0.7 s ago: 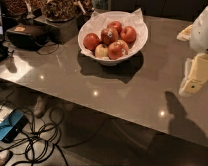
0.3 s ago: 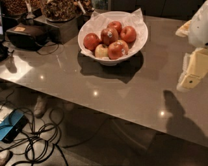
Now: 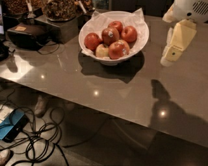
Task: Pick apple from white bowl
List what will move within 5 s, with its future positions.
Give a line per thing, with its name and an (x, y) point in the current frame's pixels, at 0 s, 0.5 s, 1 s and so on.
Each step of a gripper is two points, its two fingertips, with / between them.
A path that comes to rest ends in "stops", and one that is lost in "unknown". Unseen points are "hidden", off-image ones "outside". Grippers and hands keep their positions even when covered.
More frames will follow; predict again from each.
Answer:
gripper with yellow fingers: (165, 64)/(164, 19) (163, 61)/(163, 16) (146, 50)/(152, 11) (129, 39)/(141, 6) (122, 35)/(137, 6) (112, 32)/(132, 7) (106, 32)/(128, 11) (106, 35)/(126, 16) (106, 38)/(125, 21) (107, 41)/(124, 26) (107, 43)/(123, 28)

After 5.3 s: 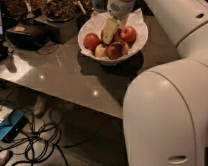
dark red apple with sticker: (110, 36) (110, 36) (110, 36) (110, 36) (110, 36) (110, 36) (110, 34) (111, 33) (112, 28) (113, 23) (112, 19)
gripper with yellow fingers: (106, 43)/(122, 29) (105, 44)/(120, 29) (104, 44)/(119, 29) (104, 44)/(118, 30) (104, 45)/(117, 31) (104, 45)/(116, 32) (105, 43)/(116, 30) (106, 41)/(116, 29) (108, 37)/(117, 24) (109, 34)/(118, 19) (109, 31)/(117, 15)

